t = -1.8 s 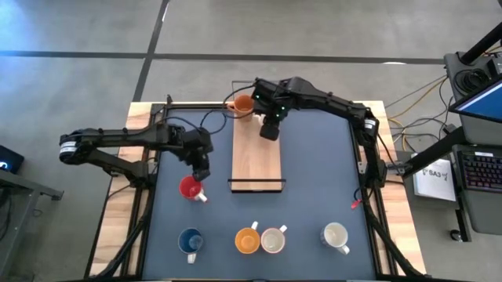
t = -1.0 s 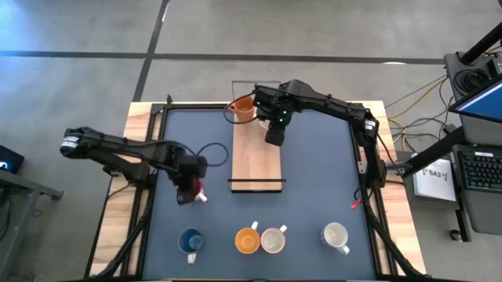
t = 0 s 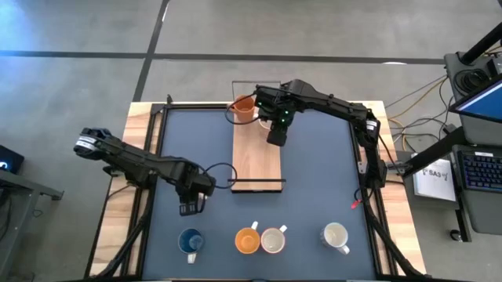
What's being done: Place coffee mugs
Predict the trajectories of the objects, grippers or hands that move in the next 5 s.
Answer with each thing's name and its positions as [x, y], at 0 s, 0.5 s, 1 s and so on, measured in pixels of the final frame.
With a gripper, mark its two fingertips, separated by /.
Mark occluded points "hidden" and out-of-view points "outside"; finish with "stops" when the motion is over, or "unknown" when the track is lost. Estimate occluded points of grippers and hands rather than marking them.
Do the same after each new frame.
red mug: hidden hidden hidden hidden [209, 139] [207, 139] [205, 139] [205, 135] [220, 132] [234, 129] [242, 128]
robot's left gripper: [191, 195]/[191, 198] [192, 191]/[192, 192] [204, 165]/[204, 165] [208, 145]/[208, 145] [210, 143]/[212, 146] [203, 141]/[203, 147] [201, 146]/[201, 149] [211, 144]/[212, 144] [225, 139]/[225, 140] [233, 138]/[233, 138] [239, 139]/[239, 139]
robot's right gripper: [277, 130]/[278, 127] [278, 131]/[279, 127] [279, 129]/[280, 126] [279, 129]/[280, 126] [282, 130]/[283, 127] [282, 130]/[283, 127] [282, 130]/[283, 127] [282, 130]/[283, 127] [282, 130]/[283, 127] [286, 126]/[286, 123] [286, 125]/[287, 122]

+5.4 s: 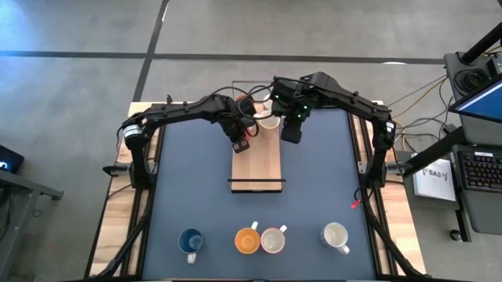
robot's left gripper: [241, 138]/[242, 139] [241, 137]/[242, 140] [238, 137]/[238, 142] [236, 138]/[236, 139] [241, 134]/[241, 135] [245, 133]/[245, 133] [249, 130]/[249, 131] [243, 125]/[243, 126] [234, 128]/[234, 129] [229, 140]/[229, 141] [226, 155]/[227, 156]
robot's right gripper: [287, 125]/[288, 122] [287, 125]/[288, 122] [287, 126]/[288, 123] [287, 126]/[288, 123] [287, 126]/[288, 123] [287, 126]/[288, 123] [287, 126]/[288, 123] [287, 126]/[288, 123] [296, 131]/[298, 128] [301, 153]/[302, 150] [309, 196]/[310, 193]

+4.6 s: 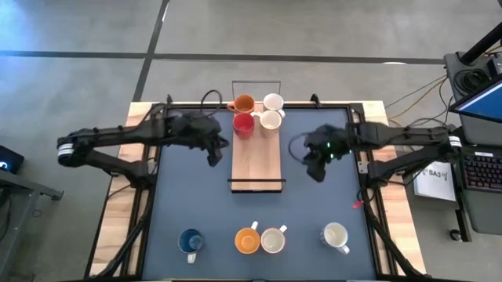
robot's left gripper: [229, 142]/[229, 143] [226, 156]/[227, 157] [221, 158]/[221, 159] [220, 157]/[220, 158] [219, 157]/[220, 158] [220, 153]/[220, 154] [218, 151]/[218, 152] stops
robot's right gripper: [301, 163]/[302, 160] [309, 200]/[310, 198] [313, 227]/[315, 224] [324, 244]/[327, 242] [327, 238]/[329, 237] [330, 212]/[331, 212] [307, 169]/[307, 169] [287, 153]/[287, 153] [278, 155]/[278, 154] [275, 152]/[275, 151] [274, 153]/[274, 149]

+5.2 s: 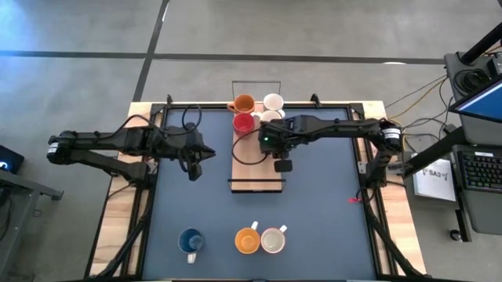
blue mug with white handle: [191, 242] [191, 242] [191, 242] [191, 242] [191, 242] [191, 242] [190, 242] [190, 231] [197, 184] [205, 155] [209, 153]
robot's left gripper: [216, 152]/[216, 153] [206, 166]/[207, 167] [190, 198]/[190, 198] [176, 230]/[177, 231] [180, 237]/[181, 238] [179, 231]/[182, 235] [179, 233]/[183, 237] [183, 222]/[183, 222] [190, 170]/[190, 170] [198, 146]/[198, 146] [203, 143]/[204, 143]
robot's right gripper: [272, 152]/[272, 147] [267, 145]/[267, 142] [278, 156]/[278, 152] [276, 159]/[277, 156] stops

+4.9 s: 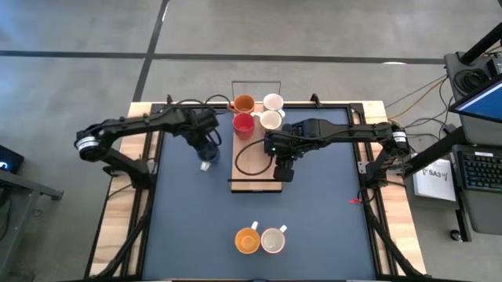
robot's left gripper: [203, 144]/[204, 144] [204, 144]/[204, 144] [203, 144]/[205, 147] [204, 153]/[204, 158] [202, 154]/[201, 158] [207, 158]/[206, 161] [211, 156]/[211, 157] [213, 158]/[213, 160] [204, 155]/[204, 160] [202, 146]/[200, 150] [206, 148]/[203, 151]

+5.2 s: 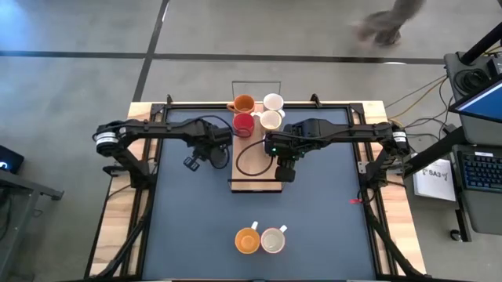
blue mug with white handle: [210, 153] [210, 153] [209, 153] [207, 155] [207, 156] [207, 156] [212, 150] [225, 138] [237, 141] [248, 156] [257, 170]
grey mug with white interior: hidden hidden hidden hidden hidden hidden hidden hidden [260, 144] [263, 149] [265, 157]
robot's left gripper: [207, 153]/[206, 154] [214, 158]/[214, 158] [209, 162]/[209, 163] [212, 154]/[213, 160] [203, 157]/[202, 163] [201, 157]/[199, 162] [209, 158]/[209, 158] [224, 144]/[224, 144] [231, 150]/[231, 150] [241, 162]/[241, 162] [247, 182]/[247, 182]
robot's right gripper: [279, 160]/[280, 155] [279, 160]/[280, 155] [278, 160]/[279, 155] [276, 160]/[277, 155] [268, 159]/[268, 154] [267, 159]/[268, 154] [265, 159]/[266, 153] [256, 153]/[255, 147] [251, 144]/[249, 138] [258, 157]/[257, 150] [267, 176]/[264, 166]

